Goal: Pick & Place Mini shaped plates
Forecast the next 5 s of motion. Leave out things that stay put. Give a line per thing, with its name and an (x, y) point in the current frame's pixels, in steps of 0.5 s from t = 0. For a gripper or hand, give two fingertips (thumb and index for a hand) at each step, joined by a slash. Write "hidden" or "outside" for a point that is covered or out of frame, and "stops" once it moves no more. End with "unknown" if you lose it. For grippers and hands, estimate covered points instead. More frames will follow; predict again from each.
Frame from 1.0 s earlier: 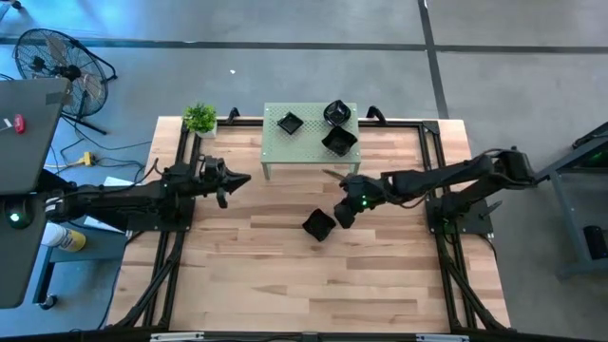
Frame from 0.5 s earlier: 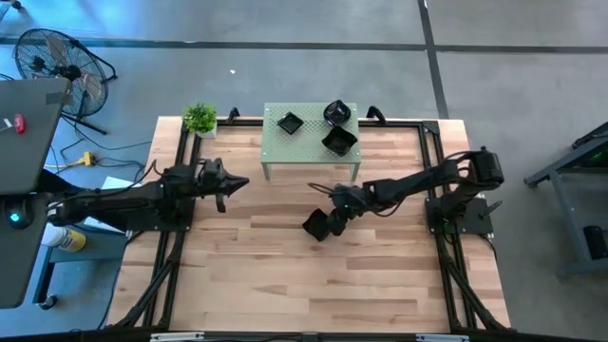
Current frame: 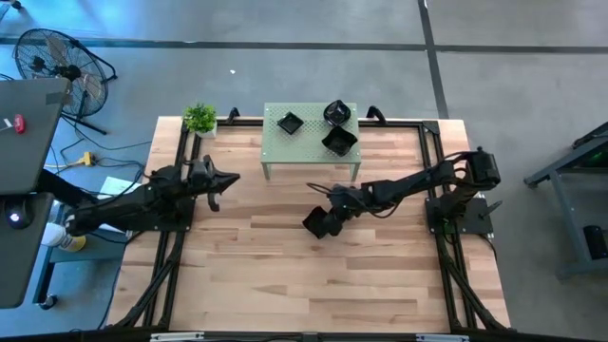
black square mini plate: (318, 223) (315, 219) (334, 147) (339, 140) stops
robot's right gripper: (326, 217)/(327, 216) (323, 213)/(323, 213) (341, 146)/(341, 146) (348, 128)/(349, 128) (348, 127)/(350, 125) (337, 140)/(337, 140) (366, 166)/(366, 166) (385, 176)/(385, 176) (385, 169)/(385, 169) stops

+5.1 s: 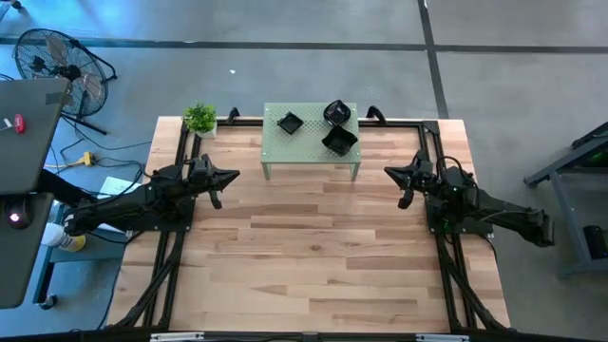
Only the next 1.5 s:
human hand: outside (0, 260)/(2, 237) (0, 226)/(3, 207) (0, 222)/(4, 203)

